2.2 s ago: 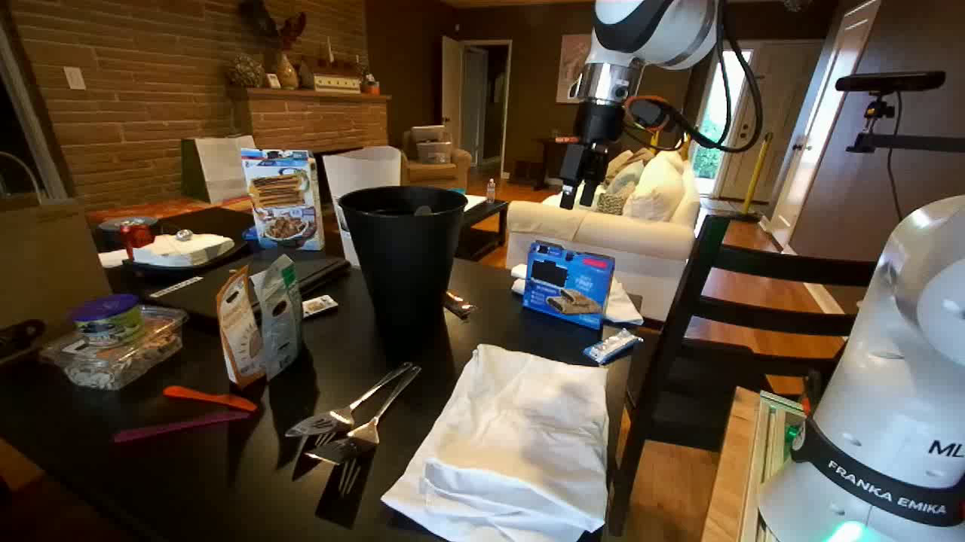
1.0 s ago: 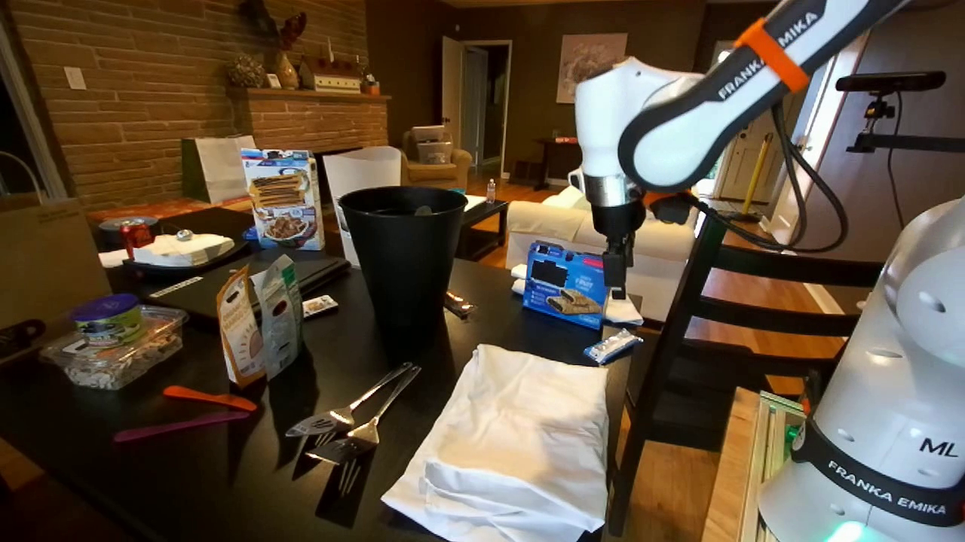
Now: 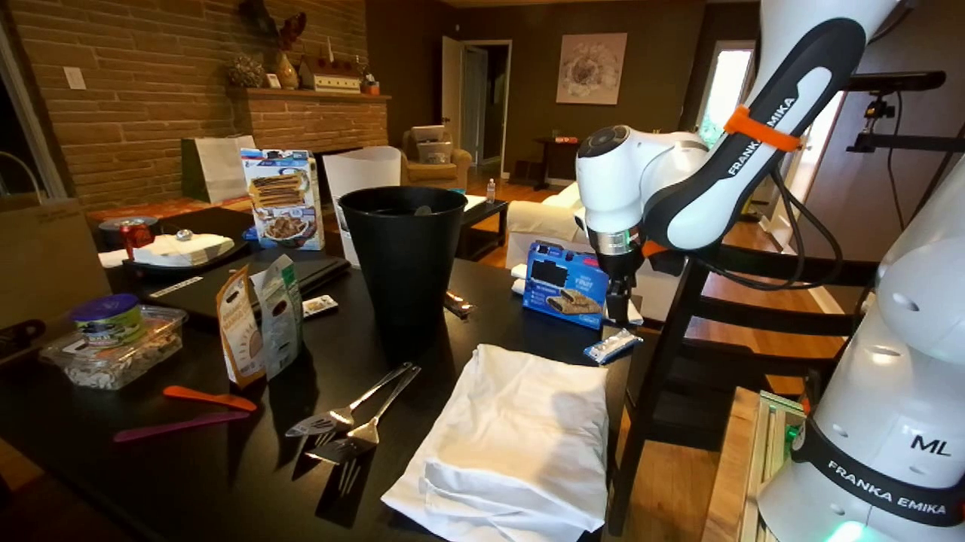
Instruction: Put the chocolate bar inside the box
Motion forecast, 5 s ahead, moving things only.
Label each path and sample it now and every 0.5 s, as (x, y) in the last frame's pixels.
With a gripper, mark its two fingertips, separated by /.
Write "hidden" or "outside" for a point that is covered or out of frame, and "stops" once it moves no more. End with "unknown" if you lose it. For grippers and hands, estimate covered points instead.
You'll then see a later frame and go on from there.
wrapped chocolate bar: (612, 348) (612, 348) (612, 348) (612, 348) (612, 348) (610, 347) (606, 345) (601, 342) (594, 337) (584, 322) (580, 306)
gripper: (629, 286)/(621, 320) (639, 310)/(624, 342) (627, 327)/(606, 354) (623, 331)/(598, 357) (619, 340)/(597, 362) (613, 347)/(596, 363) (605, 346)/(600, 351) (598, 349)/(598, 349) (590, 329)/(590, 329) (582, 289)/(582, 289) (582, 277)/(582, 277)

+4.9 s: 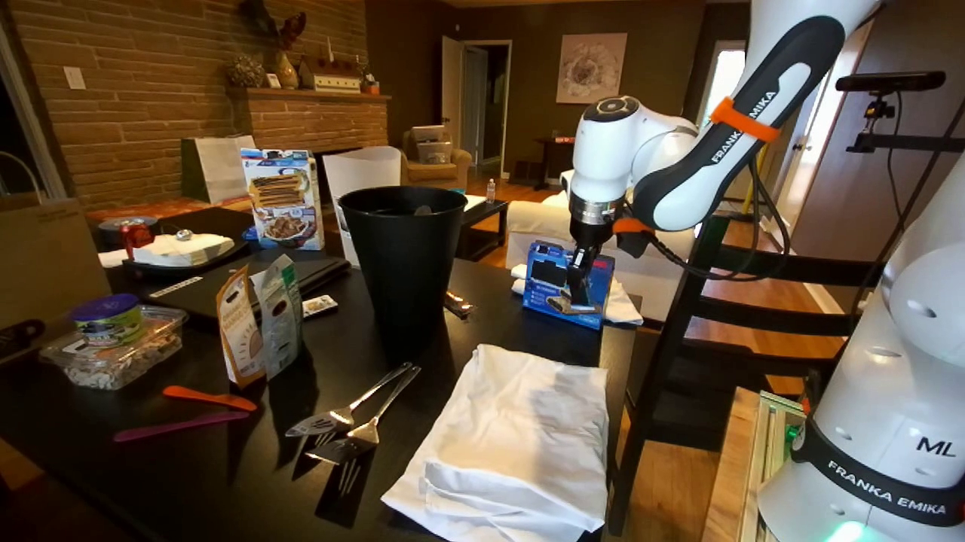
wrapped chocolate bar: (581, 307) (578, 302) (569, 272) (575, 241) (584, 238) (590, 242) (591, 253) (591, 268) (591, 280) stops
gripper: (582, 276)/(582, 276) (580, 272)/(580, 272) (571, 244)/(571, 244) (580, 209)/(580, 209) (590, 208)/(590, 208) (596, 212)/(596, 212) (596, 219)/(596, 219) (600, 217)/(593, 226) (605, 205)/(589, 226) (608, 200)/(590, 223) (612, 208)/(591, 226)

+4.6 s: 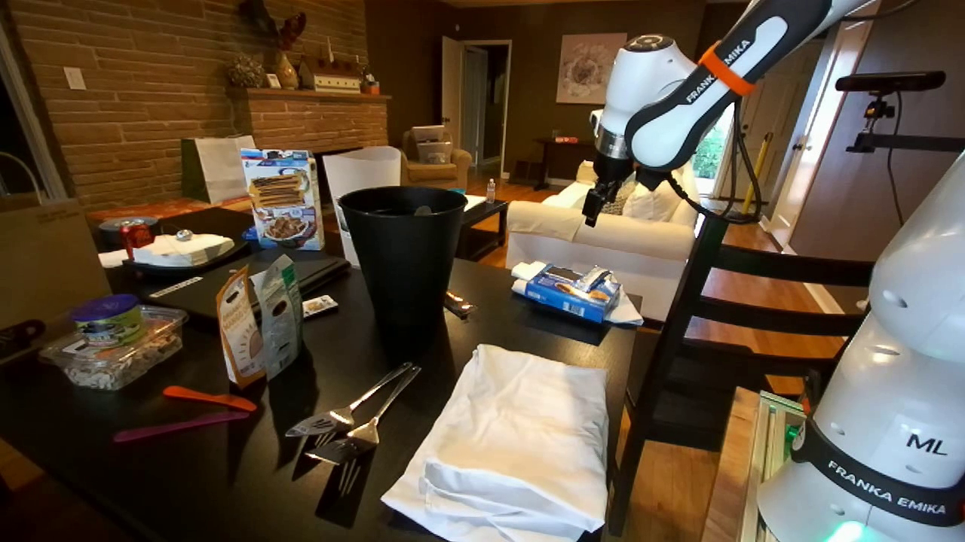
gripper: (608, 200)/(590, 223) (614, 210)/(592, 228) (626, 220)/(602, 234) (619, 235)/(591, 241) (618, 237)/(589, 242) (618, 246)/(588, 250) (615, 255)/(585, 258) (608, 264)/(589, 266) (605, 268)/(585, 269) (599, 270)/(596, 271) (595, 269)/(595, 269)

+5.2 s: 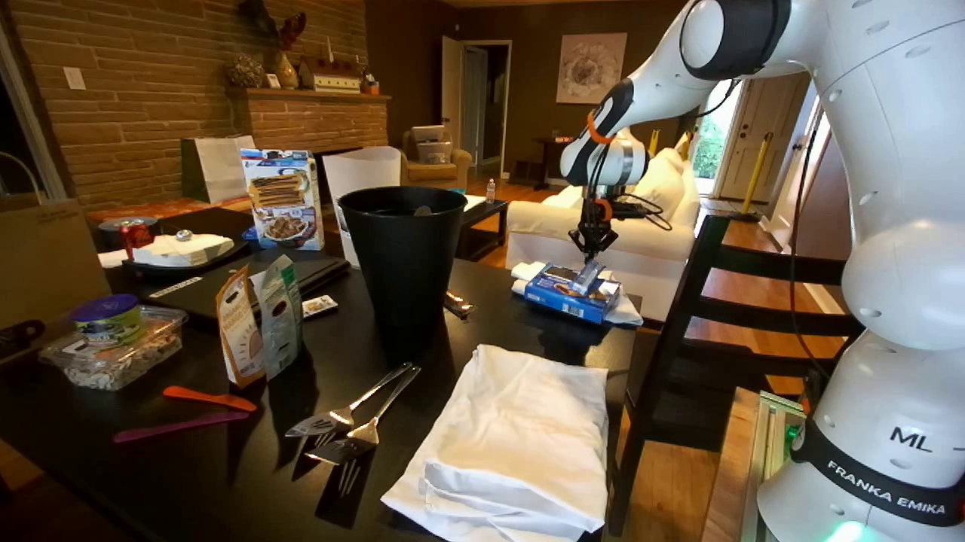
wrapped chocolate bar: (585, 277) (570, 289) (559, 302) (566, 322) (569, 339) (571, 349) stops
gripper: (590, 264)/(590, 264) (568, 258)/(568, 258) (557, 283)/(557, 283) (564, 300)/(560, 301) (572, 282)/(552, 283) (585, 252)/(557, 252) (589, 254)/(565, 254) (589, 258)/(565, 257) (588, 261)/(570, 259) (583, 269)/(570, 266) (578, 274)/(567, 272)

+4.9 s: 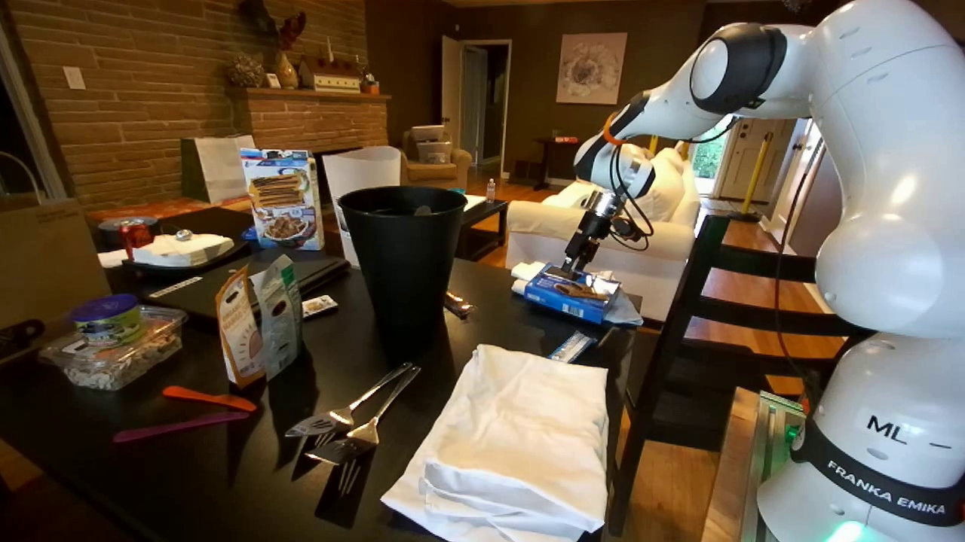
gripper: (579, 275)/(568, 272) (577, 270)/(566, 268) (585, 272)/(575, 270) (581, 278)/(576, 276) (577, 270)/(576, 270) (573, 262)/(572, 262) (571, 252)/(571, 252) (570, 251)/(570, 251) (569, 257)/(569, 257) (568, 251)/(568, 251) (566, 248)/(565, 248)

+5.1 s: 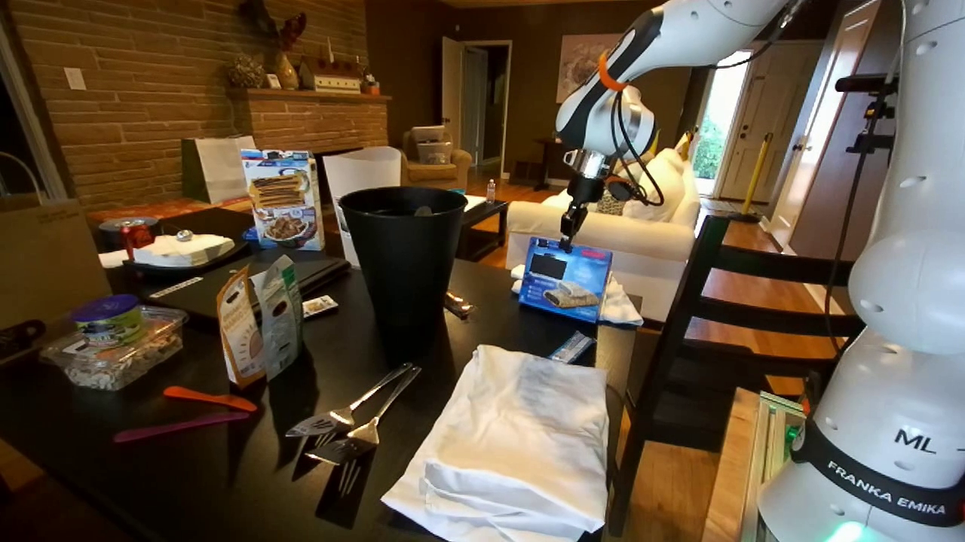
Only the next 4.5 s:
gripper: (565, 248)/(565, 248) (563, 249)/(563, 249) (565, 249)/(561, 251) (570, 247)/(557, 253) (574, 251)/(557, 255) (572, 254)/(556, 258) (568, 258)/(554, 262) (567, 255)/(552, 260) (566, 251)/(551, 256) (557, 219)/(541, 223)

